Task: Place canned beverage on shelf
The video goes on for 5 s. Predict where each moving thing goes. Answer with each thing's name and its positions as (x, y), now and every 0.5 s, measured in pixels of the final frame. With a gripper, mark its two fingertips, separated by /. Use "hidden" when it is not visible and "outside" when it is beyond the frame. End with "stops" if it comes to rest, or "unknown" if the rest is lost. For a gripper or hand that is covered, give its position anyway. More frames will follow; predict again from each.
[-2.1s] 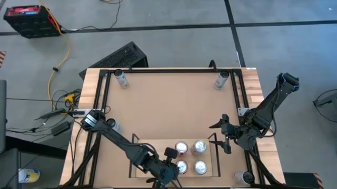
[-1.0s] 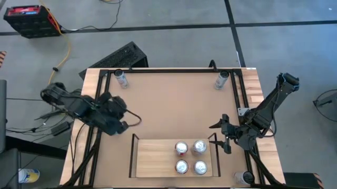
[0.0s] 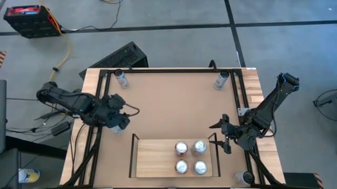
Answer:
white bottle with black cap: (114, 127) (114, 127) (114, 127) (114, 127) hidden hidden (134, 125) hidden (133, 125) stops
robot's left gripper: (124, 108)/(130, 115) (119, 108)/(128, 115) (115, 115)/(123, 124) (112, 117)/(120, 126) (107, 118)/(115, 127) (110, 116)/(117, 126) (118, 112)/(125, 122) (126, 114)/(130, 126) (144, 110)/(146, 122) (144, 120)/(144, 130) (144, 119)/(143, 129)

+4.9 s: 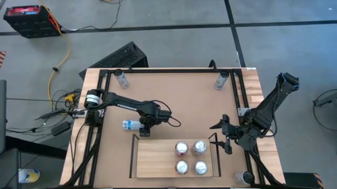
white bottle with black cap: (133, 125) (142, 118) (152, 108) (160, 103) (164, 102) (163, 104) stops
robot's left gripper: (144, 120)/(143, 130) (149, 117)/(149, 124) (165, 98)/(167, 106) (165, 93)/(169, 100) (165, 97)/(168, 104) (165, 96)/(169, 105) (165, 96)/(168, 104) (167, 96)/(171, 104) (166, 96)/(170, 106) (159, 90)/(166, 99) (161, 92)/(168, 98)

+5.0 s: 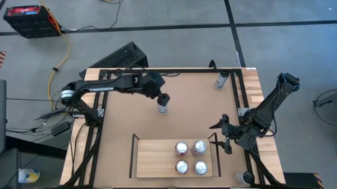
white bottle with black cap: (163, 105) (163, 105) (163, 105) (163, 105) (161, 104) (162, 104) (162, 104) (162, 104) (162, 104) (161, 108) (160, 113)
robot's left gripper: (161, 92)/(168, 98) (160, 89)/(168, 97) (157, 91)/(166, 99) (158, 93)/(167, 101) (159, 91)/(168, 99) (161, 90)/(170, 98) (164, 95)/(173, 103) (164, 96)/(173, 104) (160, 92)/(169, 100) (158, 95)/(166, 103) (159, 99)/(165, 104)

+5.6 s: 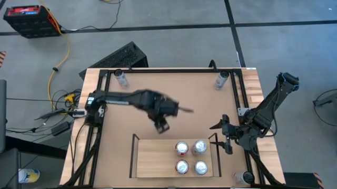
white bottle with black cap: (158, 119) (162, 144) (165, 147) (163, 164) (164, 168) (163, 167) (162, 167) (162, 166) (162, 165) hidden hidden
robot's left gripper: (157, 113)/(161, 121) (158, 142)/(160, 152) (163, 135)/(165, 144) (159, 152)/(161, 162) (161, 164)/(162, 174) (158, 167)/(158, 179) (159, 159)/(159, 169) (159, 158)/(160, 169) (159, 156)/(160, 168) (160, 155)/(161, 168) (161, 154)/(163, 166)

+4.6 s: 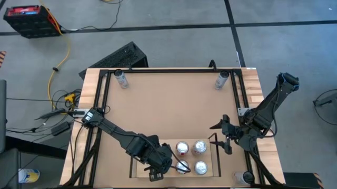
robot's left gripper: (160, 155)/(161, 168) (162, 154)/(163, 166) (162, 154)/(163, 166) (162, 154)/(164, 167) (161, 156)/(162, 169) (164, 152)/(165, 166) (166, 146)/(166, 160) (168, 141)/(168, 154) (167, 116)/(167, 130) (153, 103)/(154, 116) (165, 109)/(162, 122)
robot's right gripper: (210, 142)/(210, 128) (210, 142)/(210, 128) (210, 142)/(210, 128) (210, 142)/(210, 128) (210, 142)/(210, 128) (211, 143)/(210, 129) (211, 143)/(210, 129) (210, 140)/(210, 125) (212, 110)/(217, 96) (226, 82)/(236, 74) (231, 77)/(243, 73)

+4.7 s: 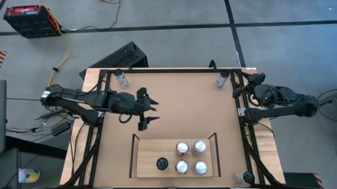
white bottle with black cap: (221, 80) (221, 80) (221, 80) (221, 80) (220, 81) (217, 82) (213, 83) (205, 95) (196, 107) (185, 105) (175, 104)
robot's left gripper: (158, 104)/(159, 117) (167, 111)/(164, 124) (167, 114)/(164, 127) (167, 115)/(164, 127) (167, 115)/(164, 127) (167, 115)/(164, 127) (167, 115)/(164, 127) (167, 115)/(164, 127) (166, 115)/(164, 127) (168, 114)/(165, 126) (156, 122)/(151, 133)
robot's right gripper: (230, 79)/(241, 73) (226, 77)/(237, 73) (220, 74)/(231, 70) (218, 74)/(228, 71) (217, 75)/(227, 72) (218, 76)/(226, 74) (212, 80)/(219, 76) (200, 94)/(204, 88) (197, 108)/(200, 99) (197, 111)/(199, 103) (182, 104)/(185, 97)

